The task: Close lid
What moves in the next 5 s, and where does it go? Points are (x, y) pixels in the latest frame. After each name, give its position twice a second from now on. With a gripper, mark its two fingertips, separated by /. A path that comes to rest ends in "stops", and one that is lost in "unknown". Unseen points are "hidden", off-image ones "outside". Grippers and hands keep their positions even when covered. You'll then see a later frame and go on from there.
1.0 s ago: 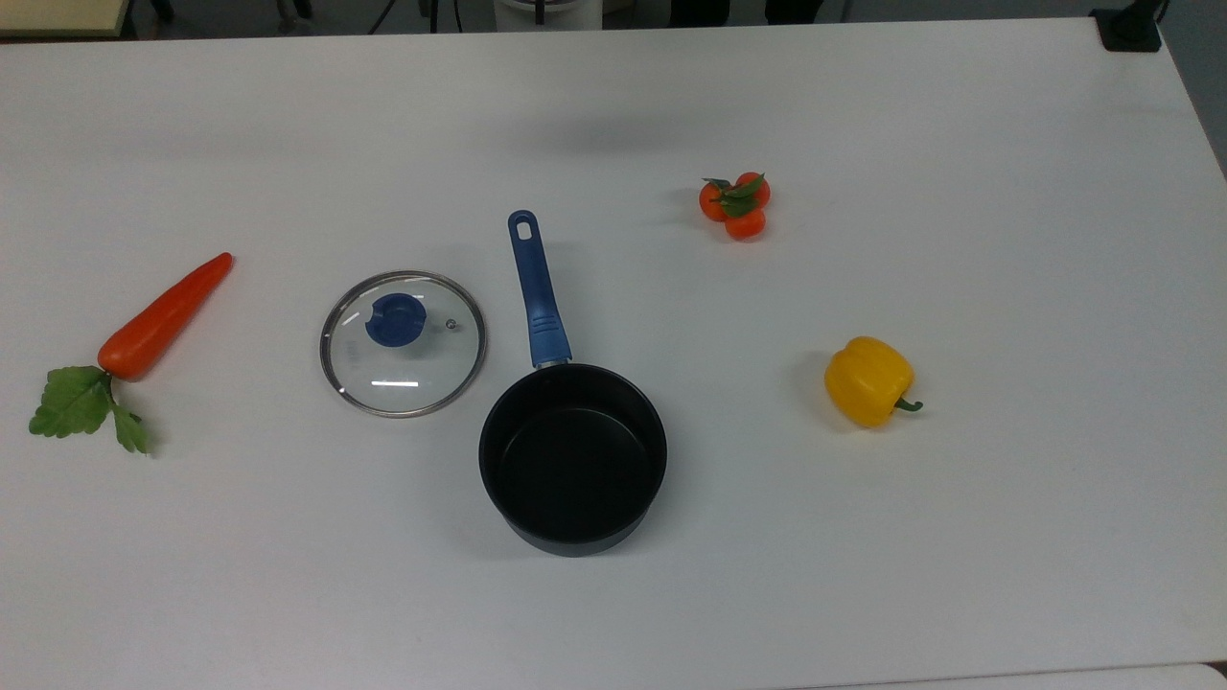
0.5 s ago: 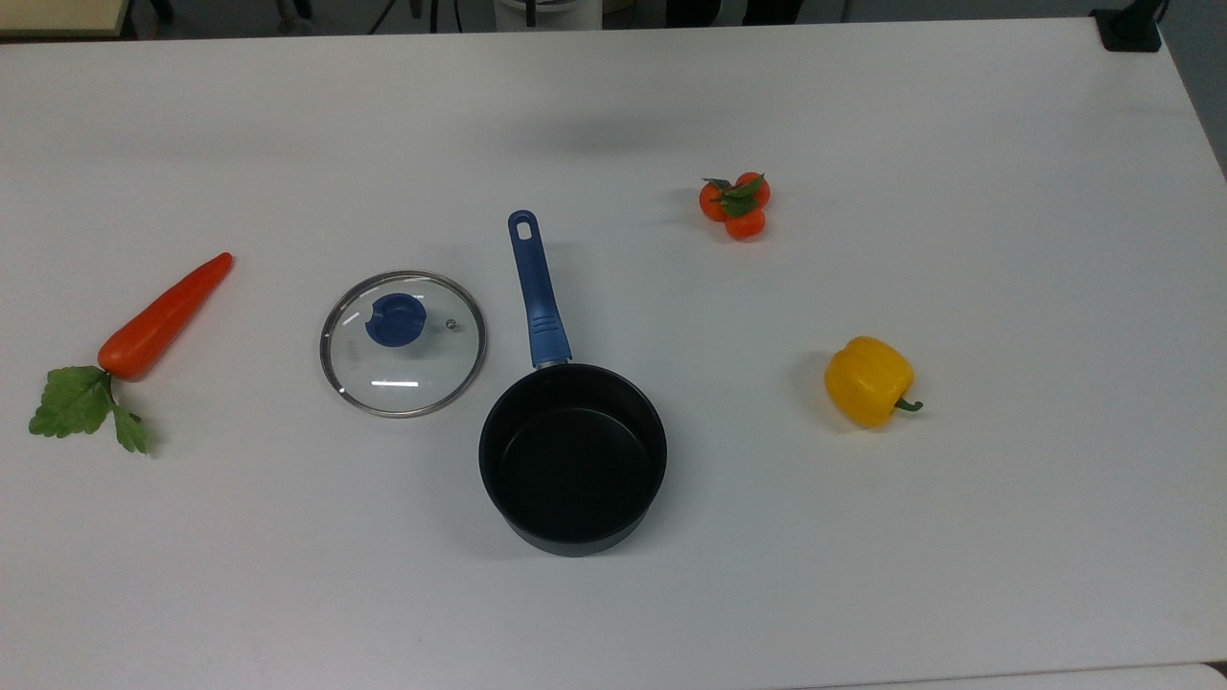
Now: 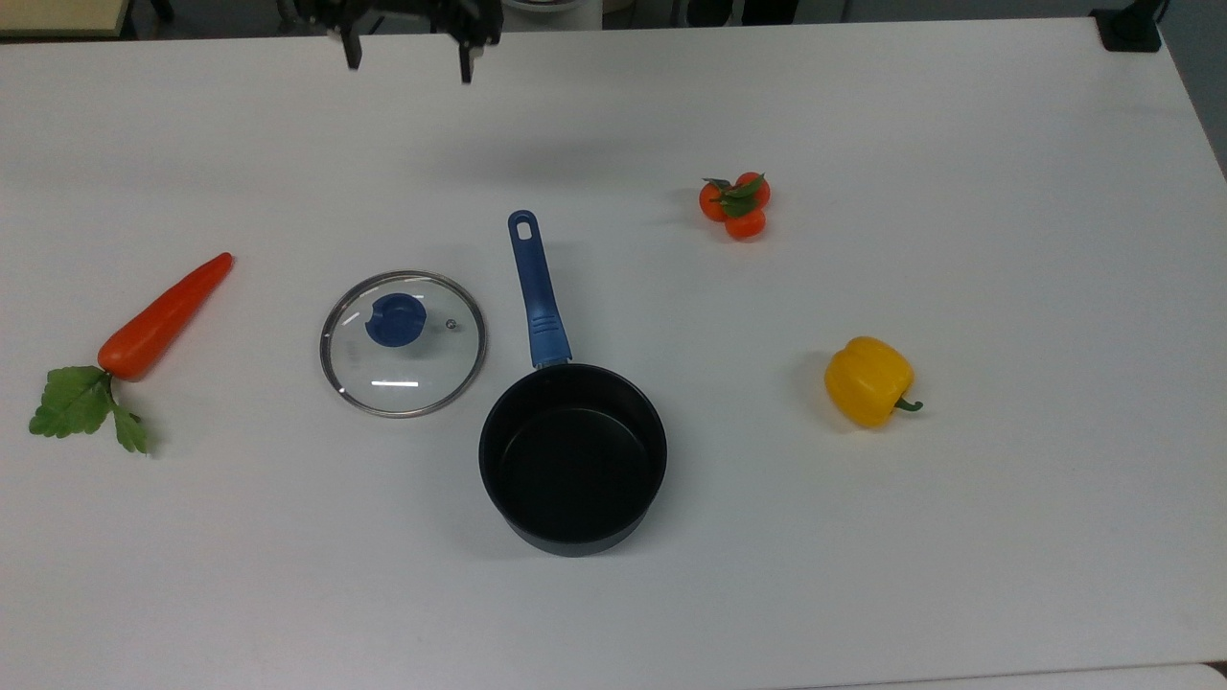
glass lid with blue knob: (403, 343) (403, 343) (403, 343) (403, 343) (403, 343) (403, 343) (406, 343) (410, 345) (402, 348) (374, 340) (407, 353)
gripper: (358, 69)/(460, 82) (348, 169)/(439, 182) (343, 256)/(427, 269) (349, 296)/(431, 308) (360, 307)/(430, 317) (365, 311)/(429, 321) (373, 315)/(436, 328) (377, 318)/(434, 330) (376, 320)/(427, 331) (342, 313)/(397, 326) (370, 324)/(433, 335)

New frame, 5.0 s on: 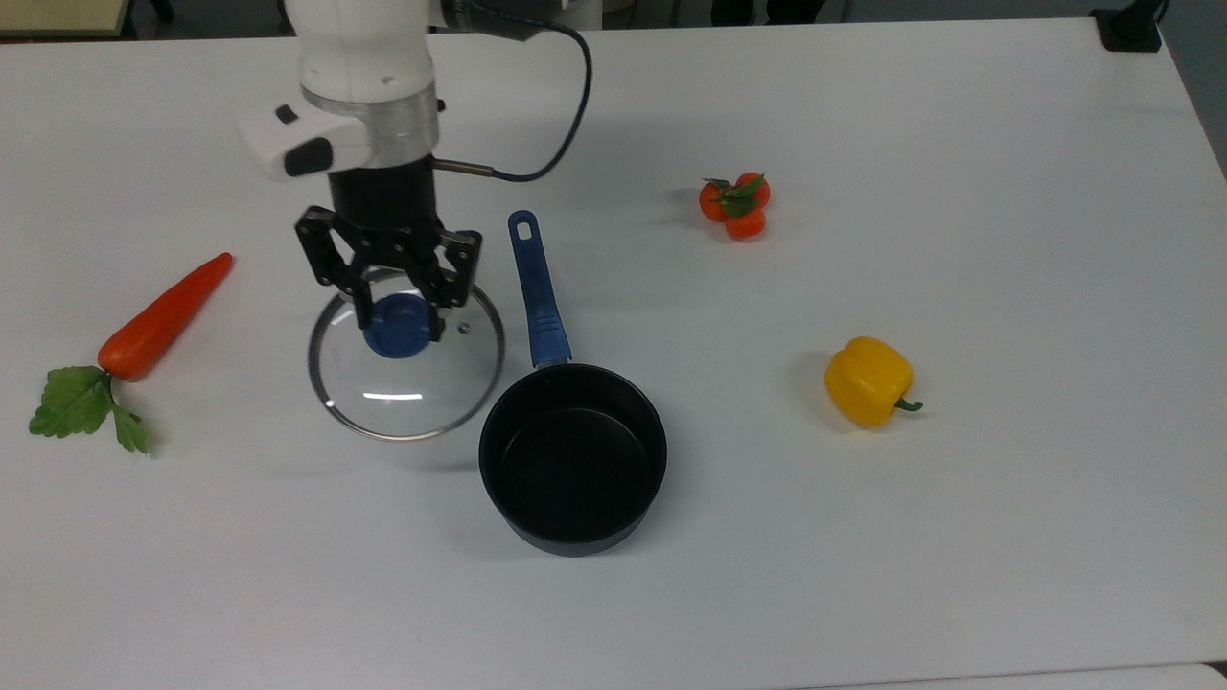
glass lid with blue knob: (406, 353) (499, 402) (552, 430) (557, 441) (569, 444) stops
gripper: (370, 324)/(433, 335) (466, 374)/(531, 378) (519, 405)/(584, 406) (524, 417)/(588, 418) (539, 418)/(602, 417) (541, 433)/(606, 432) (541, 433)/(605, 432) (540, 426)/(603, 425) (537, 424)/(605, 424) (521, 416)/(621, 415) (510, 321)/(615, 321)

